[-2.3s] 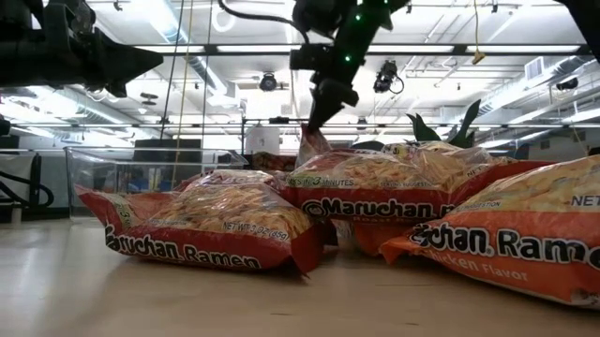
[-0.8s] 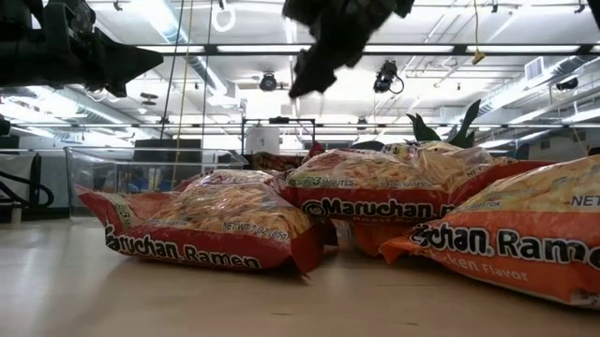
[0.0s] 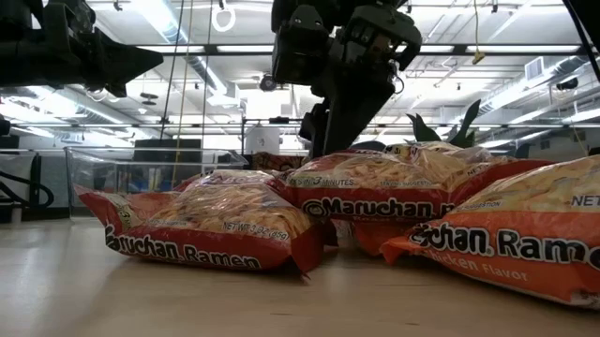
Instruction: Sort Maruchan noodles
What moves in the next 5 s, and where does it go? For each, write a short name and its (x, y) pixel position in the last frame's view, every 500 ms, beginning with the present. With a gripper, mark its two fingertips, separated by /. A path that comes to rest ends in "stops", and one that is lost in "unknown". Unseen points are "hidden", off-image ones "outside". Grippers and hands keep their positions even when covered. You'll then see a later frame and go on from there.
dark red ramen packet: (398, 183) (419, 182) (355, 151) (292, 105) (279, 118) (275, 147) (284, 127) (296, 133) (297, 156) (293, 159) (288, 159)
dark red ramen packet: (212, 224) (212, 224) (201, 221) (194, 219) stops
orange chicken ramen packet: (414, 227) (431, 227) (410, 219) (399, 214) stops
robot's right gripper: (333, 155)/(319, 175) (343, 183)/(337, 188) (331, 125)/(330, 125) (292, 43)/(292, 43) (277, 63)/(277, 63) (279, 129)/(279, 129) (282, 86)/(282, 86) (298, 85)/(298, 85) (287, 138)/(287, 139) (294, 150)/(294, 151) (301, 156)/(301, 156)

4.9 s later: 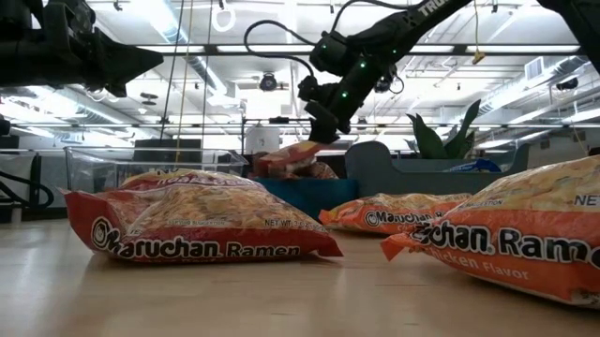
dark red ramen packet: (289, 158) (283, 160) (280, 161) stops
dark red ramen packet: (194, 219) (194, 219) (194, 219) (194, 219) (194, 219) (194, 219) (193, 220) (227, 188) (261, 156) (282, 101) (297, 132)
robot's right gripper: (303, 156)/(303, 156) (298, 133)/(301, 134) (276, 96)/(276, 102) (251, 97)/(246, 106) (279, 193)/(271, 196) (289, 205)/(270, 209) (281, 219)/(266, 219) (273, 221)/(273, 221) (275, 127)/(275, 126) (298, 70)/(298, 70) (306, 118)/(306, 118)

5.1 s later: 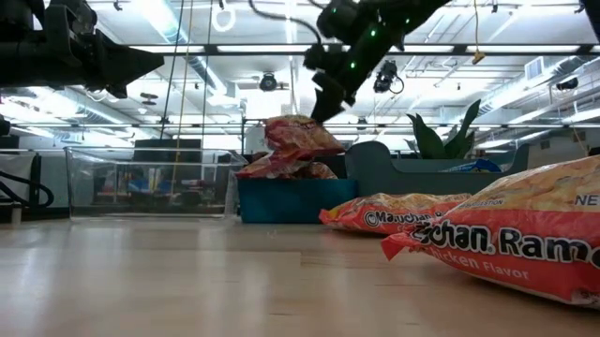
dark red ramen packet: (300, 138) (301, 141) (302, 143) (302, 143) (306, 150) stops
orange chicken ramen packet: (399, 214) (399, 214) (399, 214) (399, 214) (399, 214) (399, 214) (399, 214) (398, 213) (396, 210) (393, 206) (306, 157)
robot's right gripper: (306, 127)/(307, 127) (315, 149)/(316, 149) (326, 138)/(327, 138) (283, 107)/(285, 108) (275, 110)/(277, 112) (270, 56)/(269, 62) (298, 87)/(294, 97) (325, 178)/(324, 181) (328, 226)/(332, 223) (328, 225)/(328, 225) (264, 114)/(264, 114)

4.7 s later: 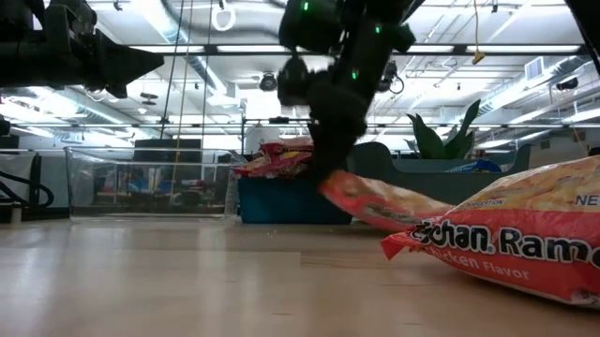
orange chicken ramen packet: (392, 205) (249, 125) (215, 105) (208, 100) (204, 98) (214, 118) (214, 149) (214, 180) (153, 206) stops
robot's left gripper: (164, 62)/(164, 61) (164, 62)/(164, 62) (164, 62)/(164, 62) (164, 62)/(164, 62) (164, 62)/(164, 62) (163, 50)/(162, 49) (160, 46)/(159, 45) (159, 48)/(158, 45) (171, 68)/(168, 64) (203, 72)/(197, 66) (249, 96)/(228, 80)
robot's right gripper: (312, 192)/(312, 193) (235, 68)/(235, 68) (214, 4)/(214, 4) (203, 50)/(203, 50) (204, 51)/(204, 51) (212, 64)/(212, 64) (212, 82)/(212, 82) (219, 96)/(220, 100) (277, 63)/(276, 70) (339, 68)/(337, 77) (404, 95)/(397, 110)

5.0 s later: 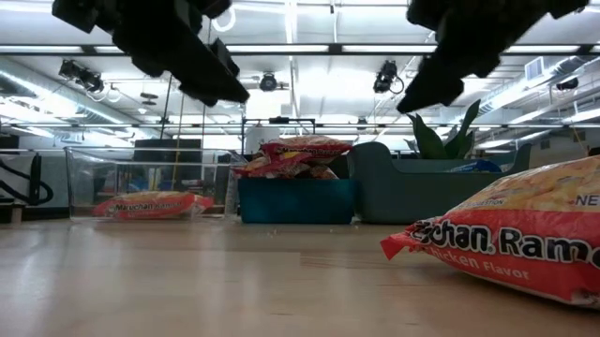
orange chicken ramen packet: (534, 232) (536, 232) (542, 232) (554, 232) (562, 230) (568, 227) (546, 137) (292, 126) (264, 128) (236, 130) (208, 132)
robot's left gripper: (249, 96)/(228, 80) (364, 145)/(363, 129) (400, 224)/(413, 230) (428, 250)/(448, 261) (437, 243)/(459, 251) (445, 244)/(453, 246) (430, 85)/(430, 84) (283, 52)/(283, 52) (206, 54)/(206, 54) (176, 88)/(177, 88) (200, 91)/(201, 91)
robot's right gripper: (404, 95)/(397, 110) (455, 98)/(442, 117) (473, 84)/(457, 105) (461, 105)/(447, 120) (475, 103)/(455, 121) (474, 103)/(455, 121) (468, 102)/(451, 119) (466, 100)/(450, 117) (465, 95)/(448, 113) (463, 92)/(446, 110) (452, 94)/(438, 110)

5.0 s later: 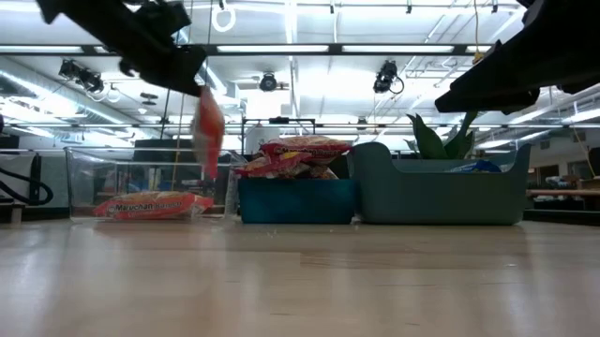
orange chicken ramen packet: (208, 132) (203, 152) (198, 173) (196, 181) stops
robot's left gripper: (200, 91)/(201, 91) (205, 123)/(205, 123) (165, 136)/(170, 136) (157, 81)/(162, 75) (162, 93)/(162, 87) (147, 67)/(146, 66) (139, 63)/(138, 62) stops
robot's right gripper: (452, 94)/(438, 110) (452, 96)/(438, 110) (463, 79)/(448, 97) (479, 69)/(469, 83) (481, 42)/(475, 50) (489, 52)/(484, 59) (495, 42)/(490, 49) stops

